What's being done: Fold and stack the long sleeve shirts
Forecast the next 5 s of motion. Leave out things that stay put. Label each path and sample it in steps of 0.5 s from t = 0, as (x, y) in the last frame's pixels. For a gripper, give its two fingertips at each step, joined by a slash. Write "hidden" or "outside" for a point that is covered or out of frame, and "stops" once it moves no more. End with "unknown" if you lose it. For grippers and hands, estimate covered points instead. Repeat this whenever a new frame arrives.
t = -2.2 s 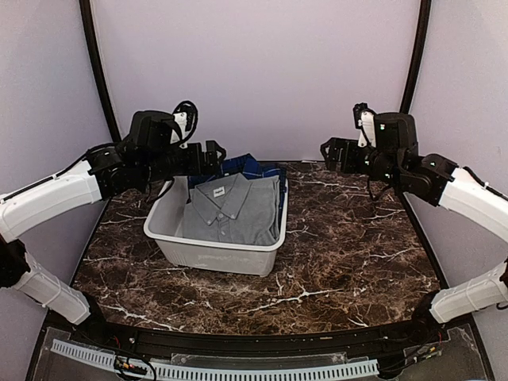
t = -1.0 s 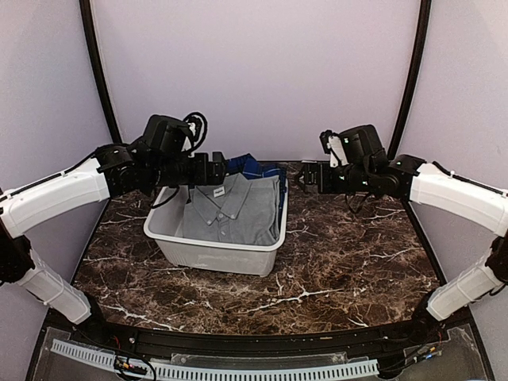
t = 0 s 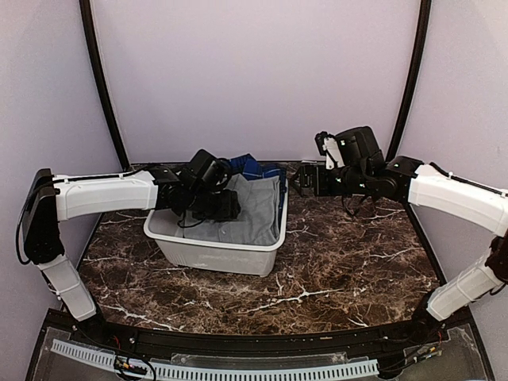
grey long sleeve shirt: (233, 210) (237, 199) (247, 170) (261, 155) (321, 145) (357, 177) (358, 215) (360, 226) (353, 228) (351, 230) (348, 232)
white plastic bin: (217, 222) (217, 222) (217, 222) (217, 222) (217, 222) (217, 222) (217, 222) (212, 221) (181, 214) (147, 199) (140, 195)
blue plaid shirt: (236, 202) (236, 202) (236, 202) (236, 202) (236, 202) (236, 202) (236, 202) (231, 201) (195, 195) (153, 180) (149, 174)
robot's left gripper: (218, 211)/(239, 209) (239, 189)/(241, 189) (264, 122)/(265, 122) (285, 109)/(286, 109) (274, 105)/(291, 102) (289, 143)/(309, 141) (316, 212)/(339, 218) (307, 221)/(331, 227) (258, 218)/(279, 225) (207, 196)/(224, 198) (200, 174)/(217, 174)
robot's right gripper: (290, 182)/(320, 182) (286, 181)/(315, 179) (268, 173)/(295, 167) (282, 144)/(283, 144) (355, 85)/(355, 85) (356, 115)/(356, 115) (356, 180)/(356, 180) (361, 189)/(361, 189) (350, 194)/(350, 194) (341, 198)/(341, 198) (336, 202)/(336, 202)

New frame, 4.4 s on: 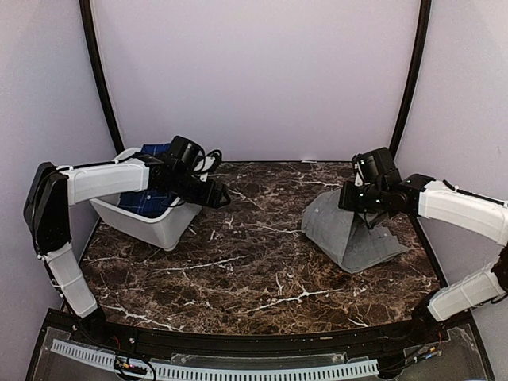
grey long sleeve shirt: (352, 229) (349, 232) (346, 234) (343, 236) (336, 235) (329, 233) (322, 232) stops
white plastic bin: (148, 200) (141, 195) (133, 191) (126, 186) stops
blue plaid shirt: (153, 181) (149, 175) (145, 169) (141, 164) stops
robot's left gripper: (210, 198)/(228, 201) (200, 176)/(217, 177) (195, 164)/(212, 164) (202, 150)/(222, 148) (209, 183)/(232, 181) (222, 218)/(242, 218) (196, 210)/(217, 204) (233, 214)/(254, 215) (256, 220)/(278, 227) (281, 223)/(305, 241) (268, 225)/(287, 244)
robot's right gripper: (341, 198)/(341, 198) (337, 201)/(337, 201) (328, 208)/(328, 208) (288, 226)/(289, 226) (254, 226)/(280, 213) (242, 212)/(268, 201) (229, 259)/(253, 247) (249, 271)/(274, 256) (282, 246)/(308, 237) (314, 216)/(334, 218) (313, 216)/(332, 218)

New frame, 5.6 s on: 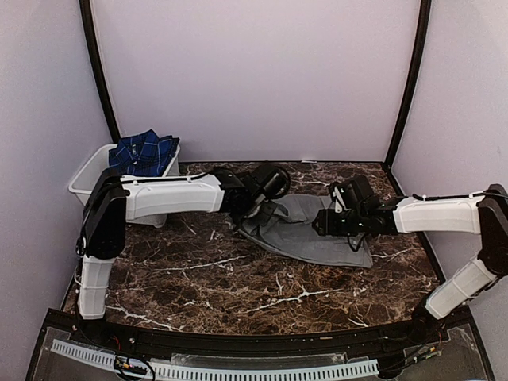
grey long sleeve shirt: (312, 229) (302, 215) (296, 214) (288, 230) (284, 240) (284, 240) (284, 240) (284, 240) (283, 239) (282, 235) (283, 231)
robot's left gripper: (256, 206)/(258, 207) (246, 167)/(248, 167) (256, 167)/(258, 167) (262, 172)/(264, 172) (252, 166)/(273, 160) (225, 190)/(245, 185) (234, 232)/(251, 232) (233, 237)/(248, 238) (240, 239)/(242, 239) (231, 217)/(231, 217) (174, 203)/(174, 203)
robot's right gripper: (314, 224)/(331, 225) (328, 226)/(351, 228) (324, 251)/(327, 250) (282, 293)/(288, 290) (263, 253)/(284, 249) (291, 221)/(310, 223) (303, 230)/(318, 231) (303, 239)/(316, 241) (301, 239)/(309, 241) (312, 235)/(312, 235) (336, 229)/(336, 229)

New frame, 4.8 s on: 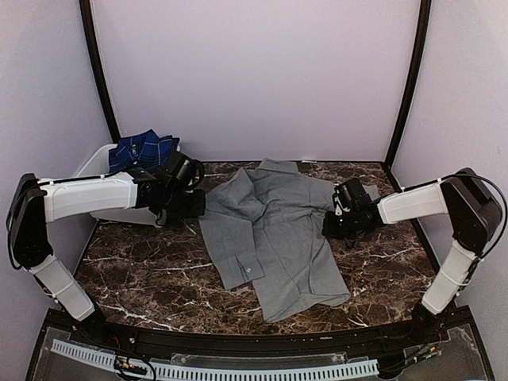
grey long sleeve shirt: (282, 232) (286, 229) (292, 227) (291, 228) (291, 229) (291, 229) (289, 230) (284, 234) (282, 235) (281, 235) (275, 232)
robot's left gripper: (199, 209)/(200, 209) (170, 206)/(170, 206) (162, 197)/(162, 197) (189, 188)/(191, 188) (219, 206)/(232, 205) (221, 231)/(242, 226) (223, 219)/(226, 218) (217, 194)/(219, 193) (224, 205)/(235, 202) (210, 216)/(221, 212) (206, 195)/(218, 192)
robot's right gripper: (325, 231)/(325, 231) (341, 230)/(341, 230) (351, 227)/(351, 227) (327, 228)/(342, 227) (313, 274)/(328, 268) (314, 285)/(322, 281) (293, 279)/(293, 279) (234, 289)/(235, 288) (233, 262)/(251, 254) (273, 261)/(290, 258) (257, 272)/(273, 270)

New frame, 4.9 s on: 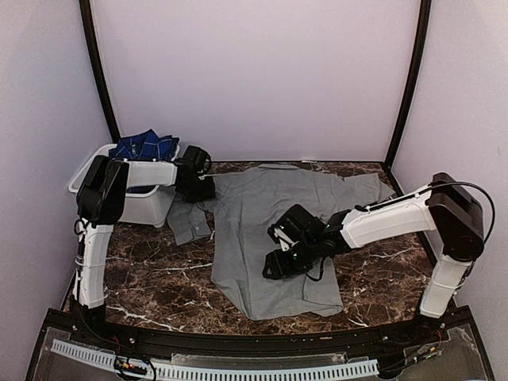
grey long sleeve shirt: (275, 233) (274, 232) (274, 232) (273, 234) (273, 235) (273, 235) (273, 235) (275, 239) (275, 242) (272, 245) (270, 247)
robot's left gripper: (204, 198)/(215, 196) (220, 189)/(235, 187) (229, 248)/(243, 246) (212, 282)/(226, 280) (199, 276)/(214, 275) (224, 260)/(238, 258) (219, 264)/(233, 263) (213, 267)/(227, 266) (204, 270)/(218, 269) (201, 271)/(215, 270) (193, 274)/(208, 273)
robot's right gripper: (264, 275)/(281, 271) (260, 253)/(277, 252) (281, 249)/(297, 249) (284, 249)/(300, 249) (295, 240)/(313, 240) (301, 259)/(317, 259) (305, 261)/(318, 261) (329, 262)/(329, 262) (345, 274)/(351, 275) (358, 212)/(370, 218) (382, 193)/(391, 199)

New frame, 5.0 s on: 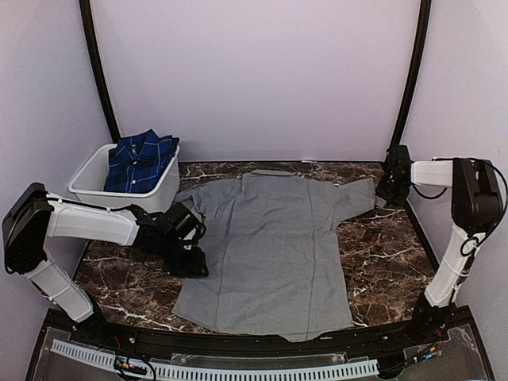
robot's left gripper: (192, 274)/(207, 274) (175, 272)/(190, 271) (183, 255)/(198, 254) (188, 244)/(203, 244) (189, 246)/(204, 245) (192, 248)/(206, 247) (195, 246)/(210, 245) (197, 247)/(212, 246) (201, 240)/(216, 239) (211, 236)/(228, 234) (248, 233)/(266, 236)
robot's right gripper: (381, 194)/(391, 200) (384, 195)/(395, 202) (380, 193)/(391, 200) (386, 200)/(386, 200) (395, 205)/(395, 205) (396, 195)/(396, 195) (420, 157)/(420, 157) (403, 130)/(403, 130) (290, 168)/(290, 168) (263, 194)/(276, 190) (294, 211)/(308, 211)

